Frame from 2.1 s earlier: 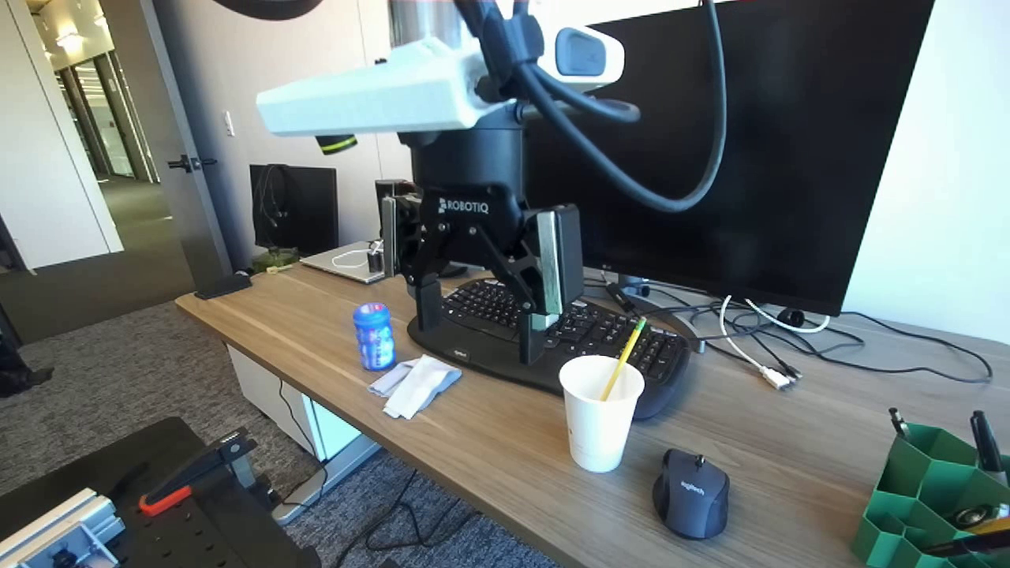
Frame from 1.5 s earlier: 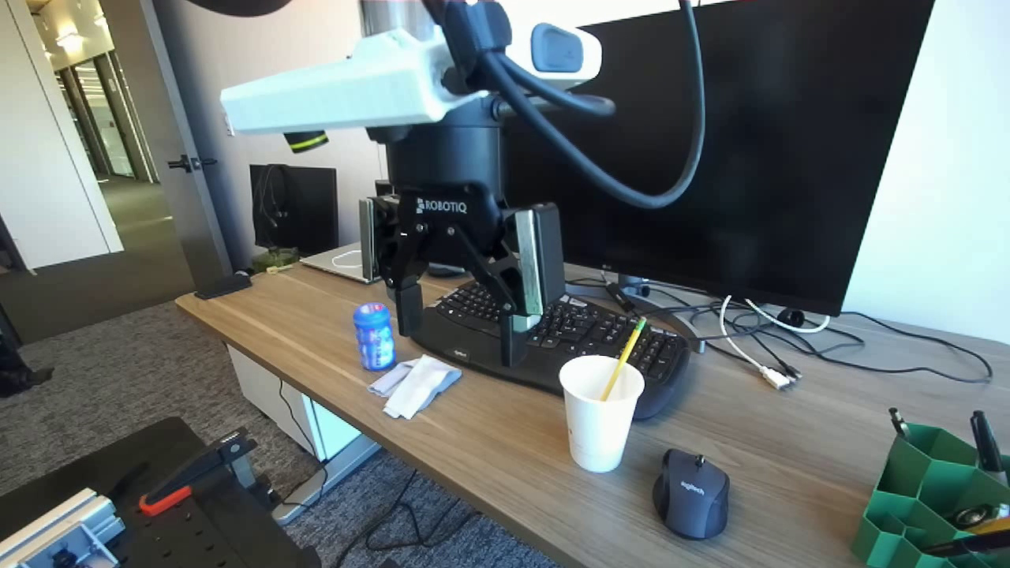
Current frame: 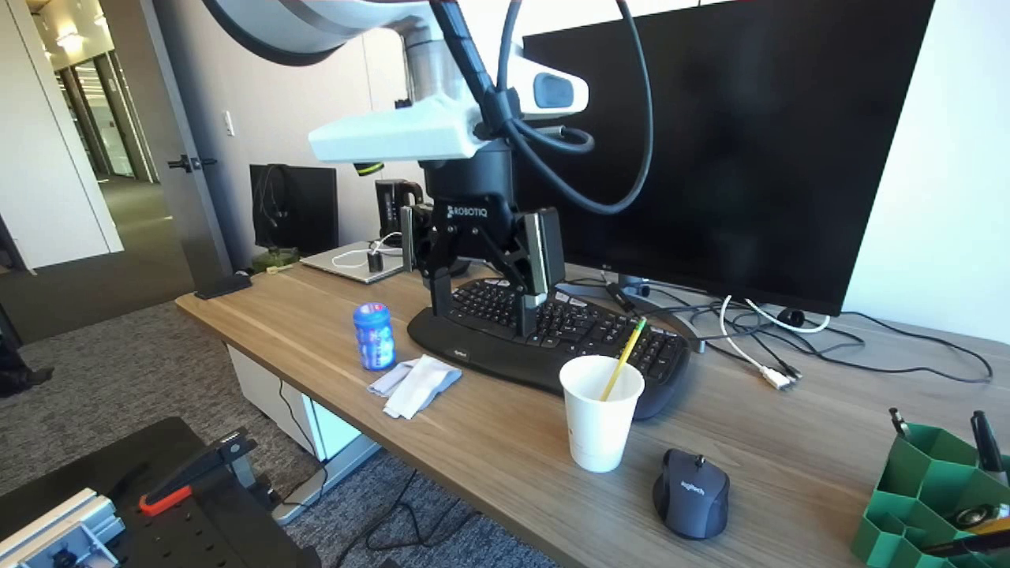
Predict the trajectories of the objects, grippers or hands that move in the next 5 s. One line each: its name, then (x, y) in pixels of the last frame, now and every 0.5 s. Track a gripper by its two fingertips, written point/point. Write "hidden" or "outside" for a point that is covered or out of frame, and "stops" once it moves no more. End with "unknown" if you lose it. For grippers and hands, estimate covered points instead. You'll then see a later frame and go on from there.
gripper: (524, 332)/(447, 316) (530, 330)/(453, 314) (526, 338)/(450, 321) (481, 343)/(410, 329) (450, 336)/(381, 326) (448, 334)/(380, 325) (449, 343)/(380, 334) (464, 349)/(401, 343) (433, 352)/(377, 338) (426, 349)/(369, 333) (425, 350)/(368, 335)

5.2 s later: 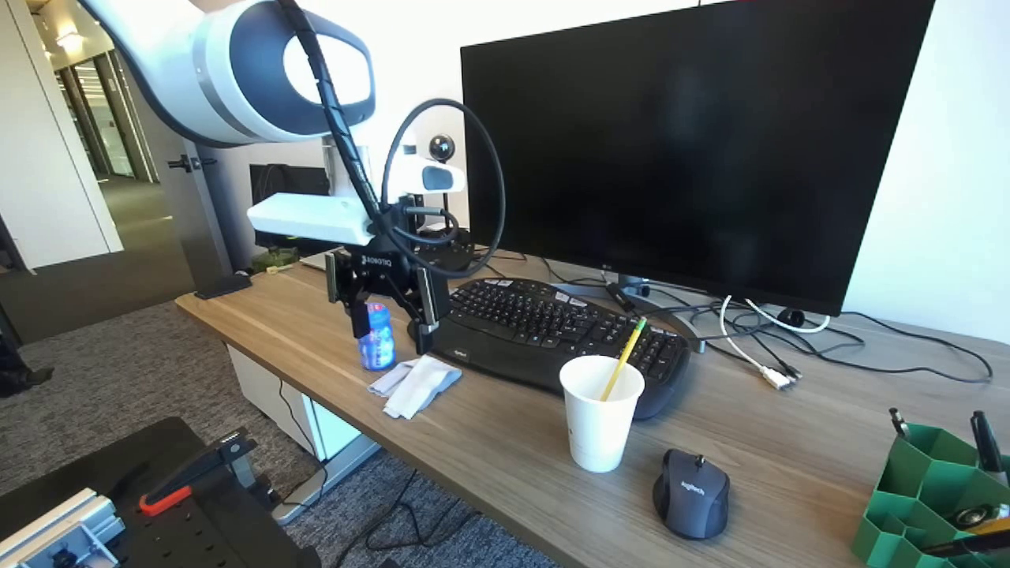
gripper: (423, 350)/(366, 336) (415, 344)/(360, 333) (426, 336)/(373, 327) (431, 342)/(380, 332) (435, 349)/(384, 339) (436, 348)/(386, 337) (425, 356)/(375, 345) (412, 363)/(361, 354) (429, 369)/(379, 361) (429, 378)/(378, 371) (430, 382)/(380, 374)

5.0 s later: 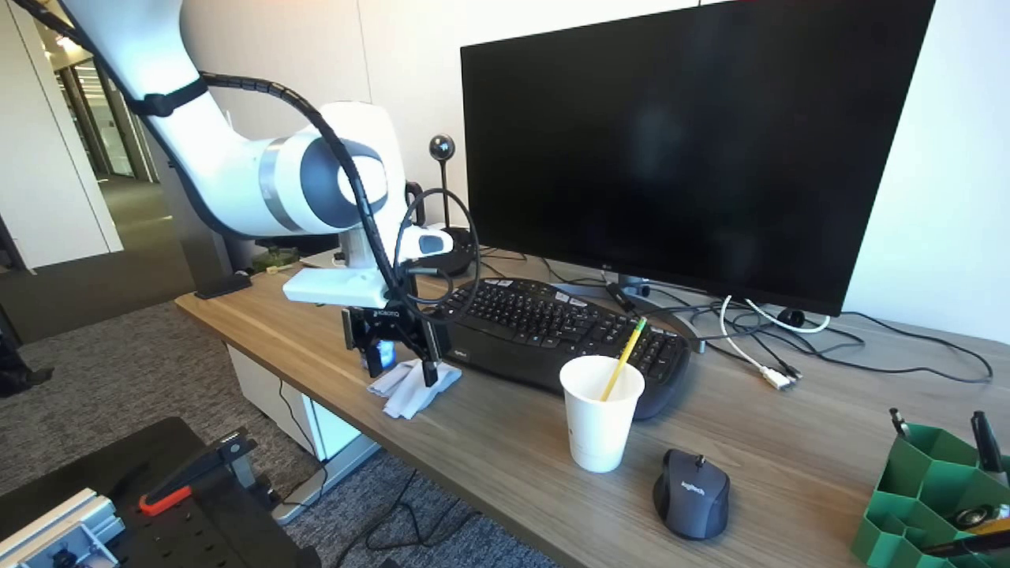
gripper: (430, 382)/(380, 374) (440, 386)/(390, 378) (436, 397)/(398, 390) (423, 403)/(413, 401) (422, 402)/(413, 400) (430, 398)/(394, 391) (434, 385)/(386, 378) (427, 384)/(379, 377) (432, 397)/(384, 389) (429, 402)/(397, 397) (418, 398)/(413, 397)

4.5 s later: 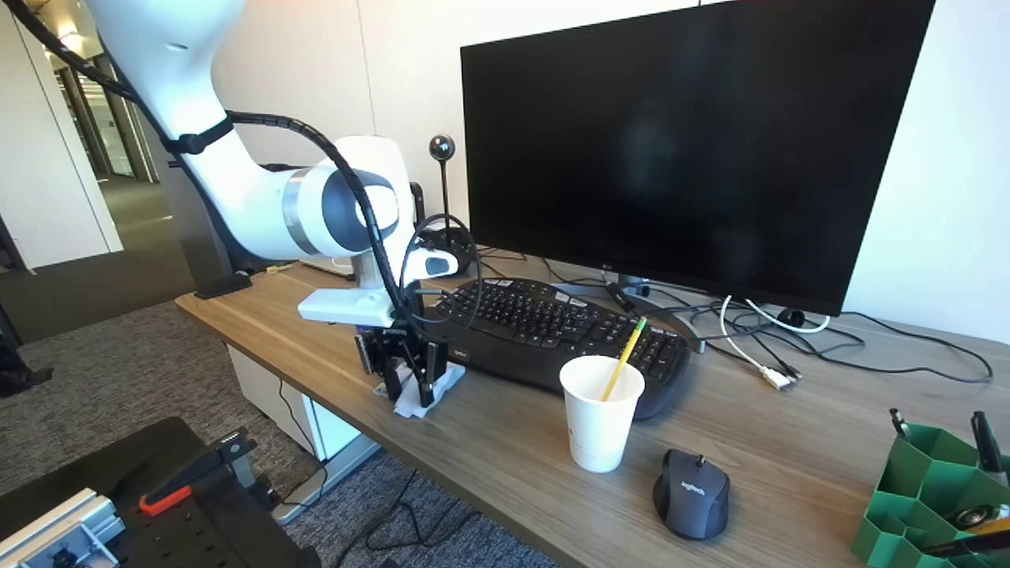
white tissue: (421, 387) (427, 387) (432, 388) (449, 393) (475, 403) (486, 407) (476, 401) (459, 397) (443, 393) (455, 390) (472, 386)
gripper: (428, 402)/(398, 397) (418, 398)/(414, 397) (420, 399)/(417, 398) (440, 409)/(437, 408) (465, 419)/(461, 418) (476, 423)/(473, 422) (464, 411)/(460, 410) (441, 410)/(437, 409) (424, 401)/(420, 401) (434, 394)/(431, 393) (454, 394)/(451, 393)

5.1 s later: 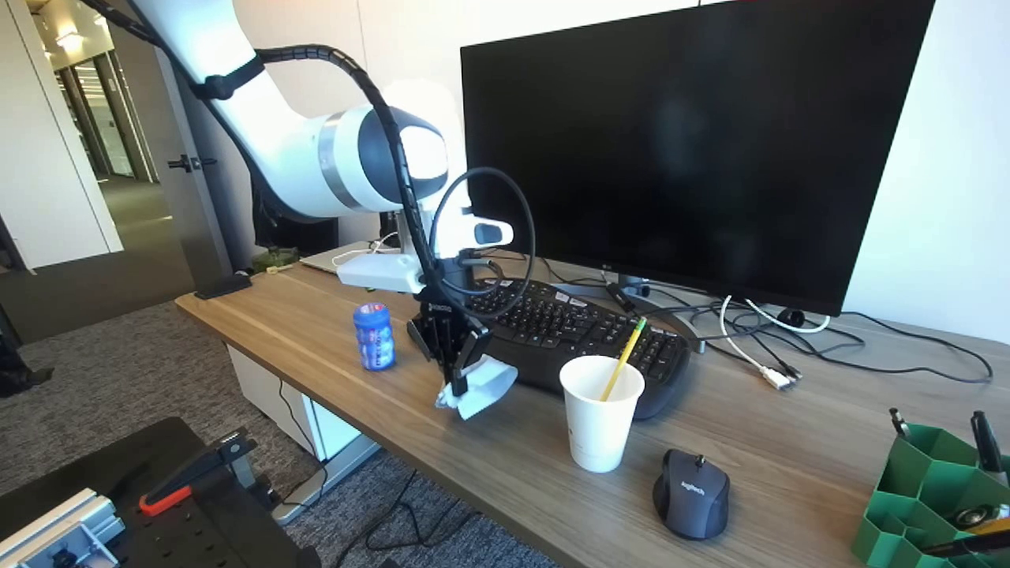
white tissue: (477, 385) (492, 359) (507, 333) (522, 309) (548, 313) (574, 317) (591, 330) (608, 343) (611, 358) (607, 374) (604, 380)
gripper: (461, 392)/(457, 391) (469, 366)/(466, 365) (475, 323)/(472, 322) (503, 316)/(499, 315) (525, 319)/(522, 319) (551, 325)/(547, 324) (566, 338)/(562, 337) (579, 350)/(576, 349) (589, 351)/(582, 347) (605, 352)/(574, 335) (604, 345)/(560, 323)

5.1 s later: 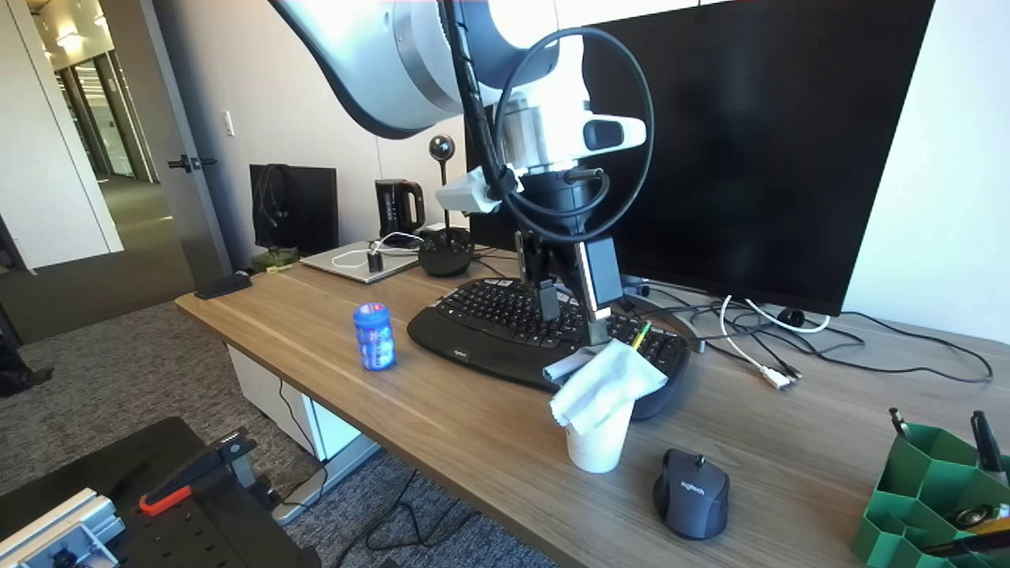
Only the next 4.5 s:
gripper: (597, 341)/(554, 320) (589, 340)/(546, 317) (590, 342)/(547, 318) (608, 359)/(563, 331) (620, 365)/(574, 338) (598, 357)/(553, 329) (592, 355)/(546, 323) (597, 356)/(549, 325) (583, 384)/(535, 349) (580, 407)/(532, 370)

